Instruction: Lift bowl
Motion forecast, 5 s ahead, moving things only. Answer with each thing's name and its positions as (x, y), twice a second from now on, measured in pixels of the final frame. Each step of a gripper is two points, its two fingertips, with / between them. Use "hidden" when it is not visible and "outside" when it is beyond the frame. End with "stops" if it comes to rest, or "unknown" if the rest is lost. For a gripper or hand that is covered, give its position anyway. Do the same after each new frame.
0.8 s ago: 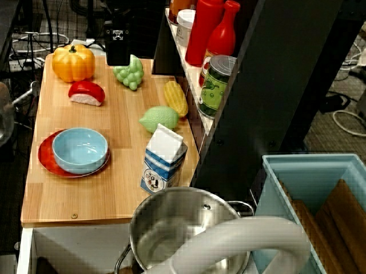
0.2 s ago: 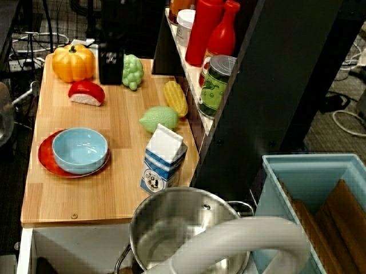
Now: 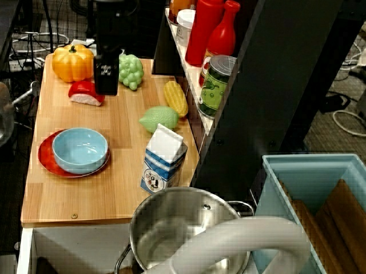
light blue bowl: (80, 151) (80, 151) (80, 151) (80, 151) (80, 151) (80, 150) (82, 147) (83, 141) (82, 134) (88, 107) (99, 71)
black robot gripper: (106, 94)/(109, 77) (91, 113)/(95, 95) (82, 128)/(87, 110) (80, 131)/(85, 113) (80, 131)/(84, 114) (80, 136)/(83, 123) (82, 137)/(84, 130) (84, 133)/(85, 127) (82, 124)/(83, 119) (89, 100)/(90, 95) (99, 66)/(100, 61)

